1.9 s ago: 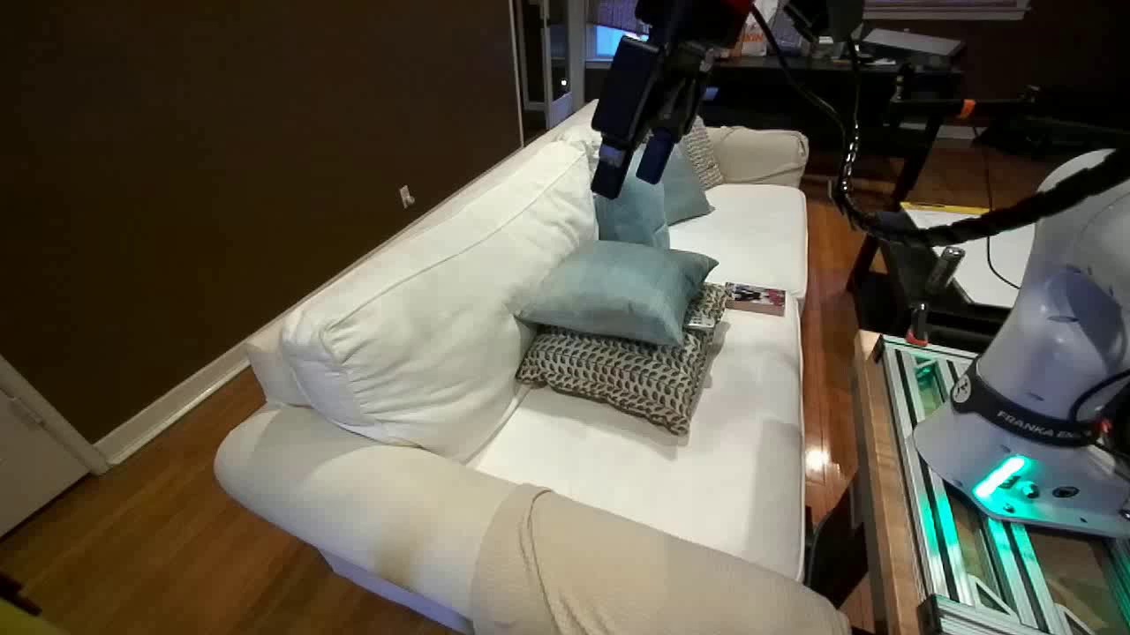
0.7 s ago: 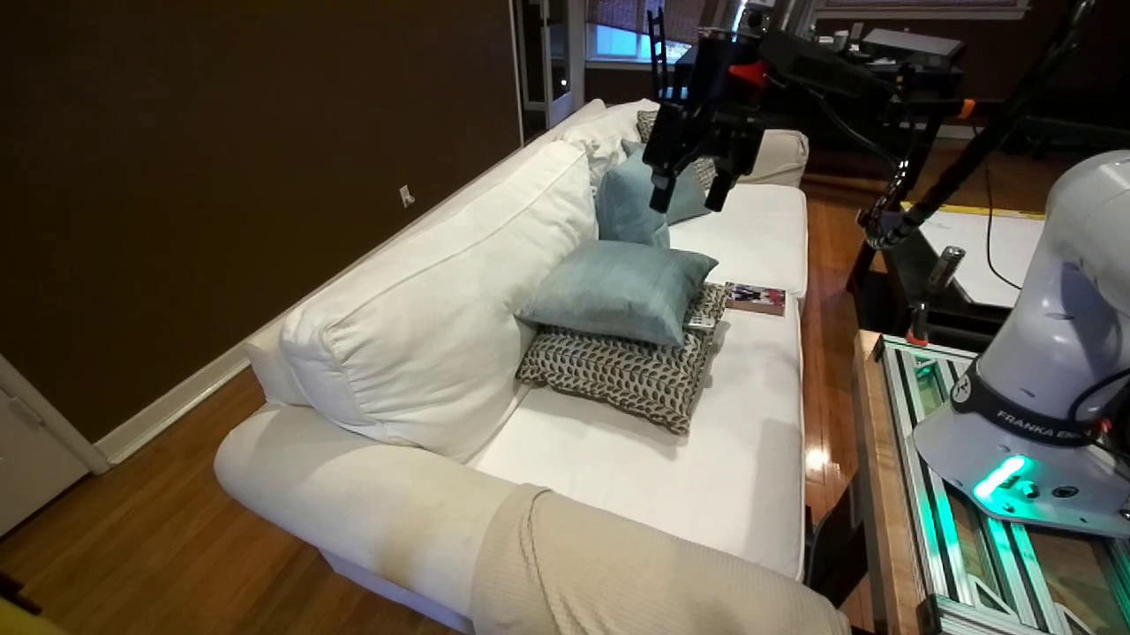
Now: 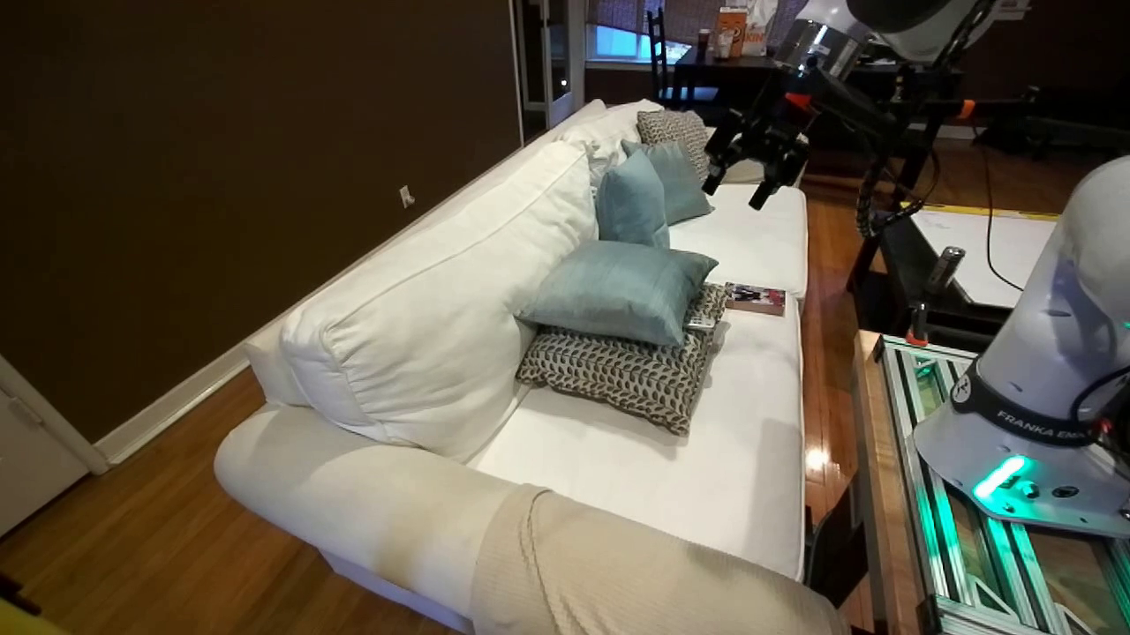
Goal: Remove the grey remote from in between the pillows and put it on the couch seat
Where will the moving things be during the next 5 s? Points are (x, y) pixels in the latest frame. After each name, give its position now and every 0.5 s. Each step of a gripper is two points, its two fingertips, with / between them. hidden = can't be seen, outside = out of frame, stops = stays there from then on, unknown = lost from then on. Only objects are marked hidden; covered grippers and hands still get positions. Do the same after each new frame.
gripper: (752, 208)/(709, 196) (803, 233)/(769, 238) (808, 236)/(774, 244) (786, 242)/(765, 257) (773, 256)/(760, 275) (764, 259)/(747, 278) (761, 266)/(744, 285) (745, 280)/(733, 301) (732, 295)/(721, 316) (725, 306)/(715, 327) (712, 310)/(703, 330)

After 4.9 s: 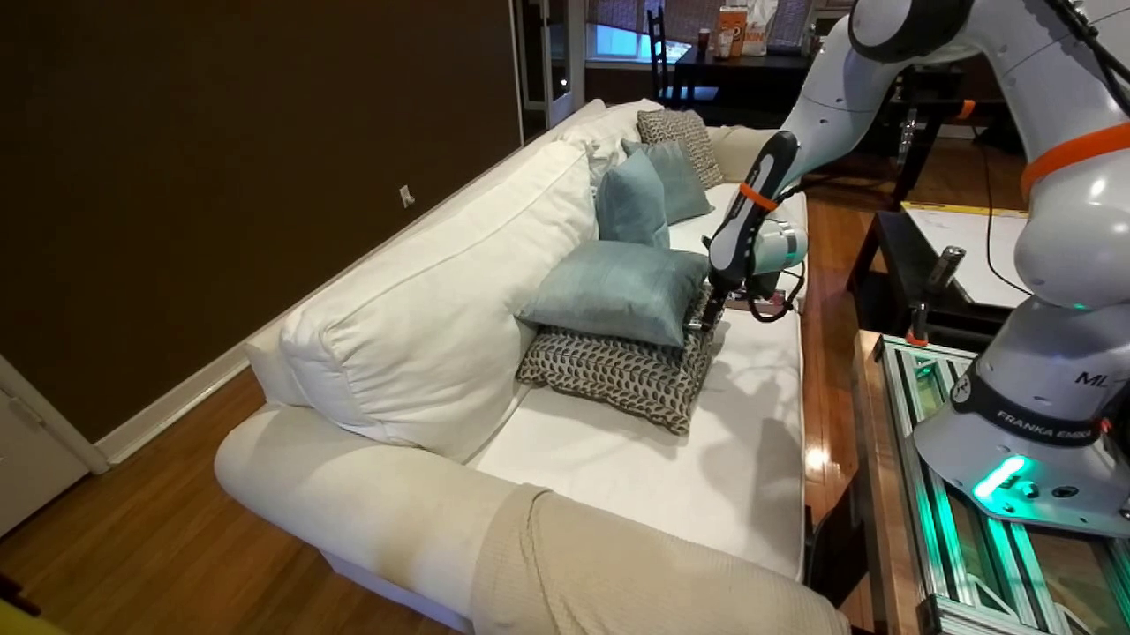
grey remote control: (703, 310) (703, 310) (703, 311) (704, 312) (705, 312) (709, 312) (718, 311) (733, 310) (747, 317) (744, 340) (739, 359)
gripper: (715, 309)/(706, 330) (706, 313)/(697, 333) (701, 320)/(696, 333) (707, 323)/(701, 335) (718, 323)/(711, 335) (719, 327)/(708, 337) (724, 327)/(709, 333) (741, 326)/(723, 329) (760, 331)/(739, 331) (761, 349)/(740, 347) (754, 355)/(730, 352)

